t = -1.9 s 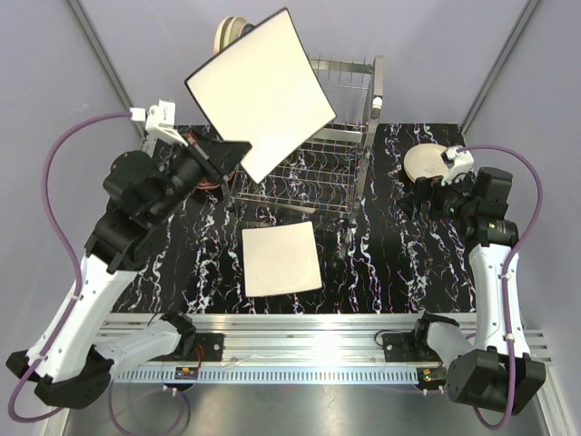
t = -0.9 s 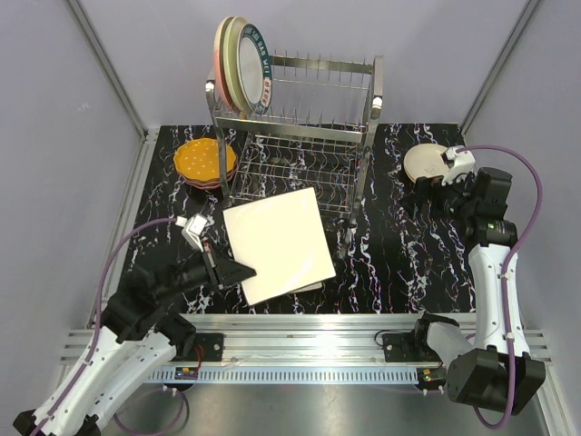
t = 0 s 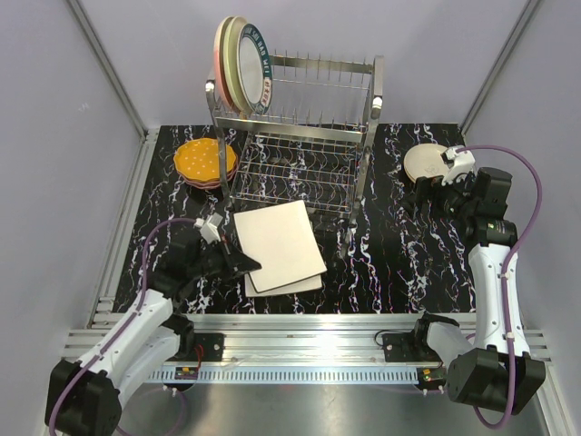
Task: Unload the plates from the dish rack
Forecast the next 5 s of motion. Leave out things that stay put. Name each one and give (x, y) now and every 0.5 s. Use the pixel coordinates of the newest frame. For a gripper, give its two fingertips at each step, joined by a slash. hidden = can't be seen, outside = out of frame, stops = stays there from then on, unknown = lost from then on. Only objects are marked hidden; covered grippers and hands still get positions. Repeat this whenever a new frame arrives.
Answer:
robot's left gripper: (260, 264)/(260, 264) (261, 263)/(261, 263) (262, 268)/(262, 268) (261, 269)/(262, 268) (260, 271)/(262, 269) (253, 273)/(261, 268) (245, 269)/(258, 264) (245, 270)/(263, 266) (227, 258)/(251, 257) (188, 223)/(221, 225) (173, 229)/(207, 229)
robot's right gripper: (402, 201)/(430, 194) (401, 202)/(430, 195) (401, 202)/(429, 196) (401, 202)/(429, 196) (401, 202)/(429, 195) (401, 202)/(430, 195) (401, 202)/(430, 195) (401, 202)/(430, 195) (401, 202)/(430, 195) (398, 204)/(424, 194) (342, 148)/(362, 118)

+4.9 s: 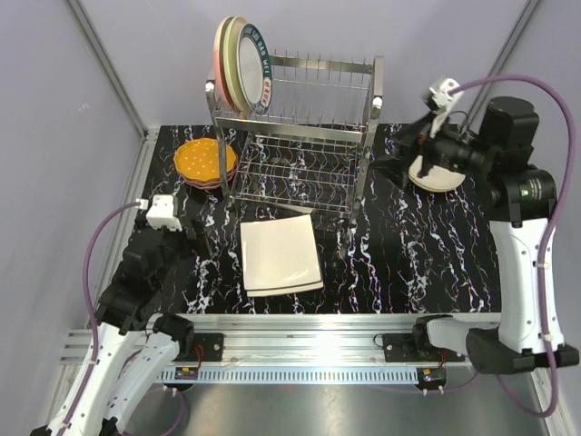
white plate with teal lettered rim: (254, 69) (254, 69) (254, 69) (254, 69) (254, 67) (256, 64) (257, 58) (258, 60) (266, 65) (277, 70) (289, 74)
robot's left gripper: (174, 227)/(208, 227) (166, 228)/(201, 227) (162, 229)/(197, 226) stops
robot's right gripper: (371, 161)/(394, 134) (264, 121)/(286, 103) (247, 86)/(266, 80) (241, 86)/(256, 80) (238, 88)/(242, 86) (242, 79)/(244, 78) (243, 67)/(245, 66) (245, 61)/(246, 60) (252, 59)/(253, 58) (261, 69)/(262, 68) (273, 75)/(273, 74)

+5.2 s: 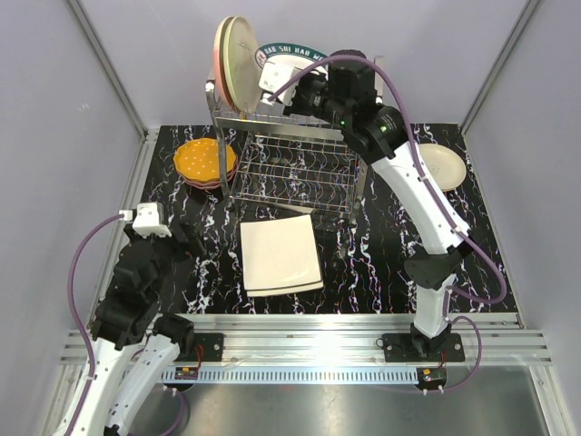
white plate with teal lettered rim: (295, 75) (302, 108) (309, 141) (304, 163) (286, 182) (257, 210) (221, 221) (202, 220) (192, 231) (188, 238) (189, 241)
robot's left gripper: (166, 228)/(201, 225) (207, 206)/(227, 198) (246, 173)/(247, 161) (266, 182)/(268, 172) (263, 189)/(264, 189) (228, 222)/(228, 222) (199, 237)/(199, 237) (187, 238)/(187, 238) (177, 257)/(177, 257) (178, 259)/(180, 250) (170, 274)/(175, 245)
robot's right gripper: (279, 82)/(280, 81) (299, 98)/(299, 96) (320, 175)/(320, 174) (308, 206)/(307, 205) (309, 227)/(299, 206) (332, 252)/(335, 203) (338, 230)/(357, 188) (346, 207)/(374, 181) (349, 220)/(372, 196) (350, 239)/(369, 218) (355, 233)/(376, 214)

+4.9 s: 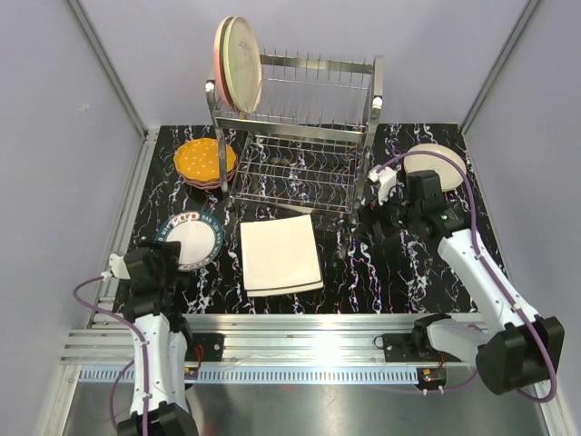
robot's left gripper: (172, 272)/(176, 243) (162, 271)/(173, 241) (182, 225)/(206, 214) (186, 186)/(220, 183) (206, 121)/(243, 117) (224, 93)/(252, 91) (230, 92)/(254, 90) (227, 85)/(245, 83) (231, 84)/(242, 83) (235, 77)/(241, 77) (238, 74)/(243, 74)
robot's right gripper: (353, 235)/(374, 217) (360, 231)/(383, 212) (364, 229)/(388, 210) (369, 226)/(394, 207) (370, 226)/(394, 208) stops

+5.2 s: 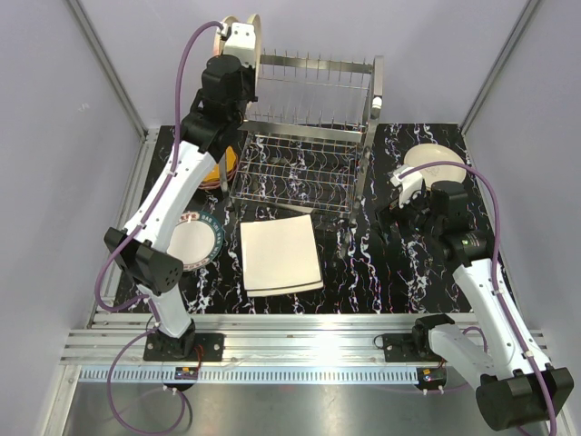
green and cream plate with sprig: (250, 63) (251, 64) (250, 59) (247, 49) (248, 39) (255, 35) (265, 54) (279, 111) (285, 153) (294, 173) (304, 188)
robot's left gripper: (239, 72)/(244, 72) (241, 64)/(245, 65) (241, 55)/(246, 56) (236, 39)/(241, 40) (228, 21)/(233, 21) (241, 24)/(245, 23) (233, 33)/(236, 32) (256, 112)/(258, 111) (256, 143)/(256, 143) (273, 159)/(273, 159) (281, 172)/(281, 172)
robot's right gripper: (373, 225)/(399, 206) (373, 225)/(399, 206) (373, 225)/(399, 206) (373, 225)/(399, 206) (373, 225)/(399, 206) (374, 224)/(400, 206) (373, 225)/(398, 204) (357, 222)/(367, 199) (346, 199)/(347, 191) (333, 194)/(333, 186) (331, 197)/(331, 197)

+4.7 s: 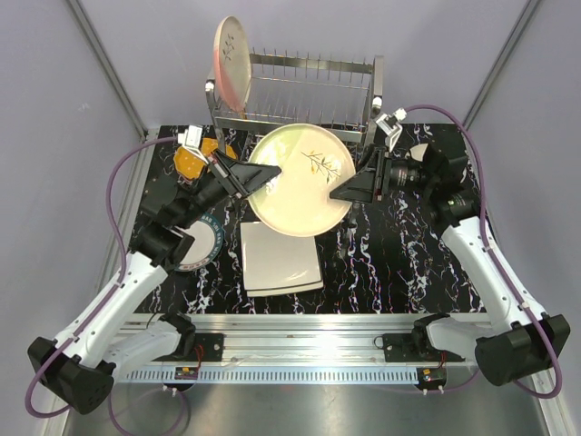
green and cream plate with sprig: (300, 180) (307, 195) (318, 204) (324, 221) (331, 228) (342, 234) (363, 238) (385, 243) (395, 228) stops
robot's left gripper: (277, 166)/(278, 166) (284, 178)/(285, 178) (278, 186)/(284, 185) (254, 194)/(271, 196) (222, 199)/(248, 204) (184, 207)/(218, 213) (172, 216)/(208, 220) (171, 218)/(207, 221) (168, 221)/(204, 223) (165, 222)/(201, 224) (164, 223)/(200, 225)
robot's right gripper: (331, 193)/(331, 188) (335, 204)/(335, 204) (346, 214)/(346, 213) (351, 231)/(351, 231) (355, 237)/(355, 238) (366, 243)/(367, 244) (383, 251)/(386, 253) (401, 252)/(403, 255) (410, 235)/(412, 237) (411, 231)/(413, 233) (408, 232)/(412, 241)

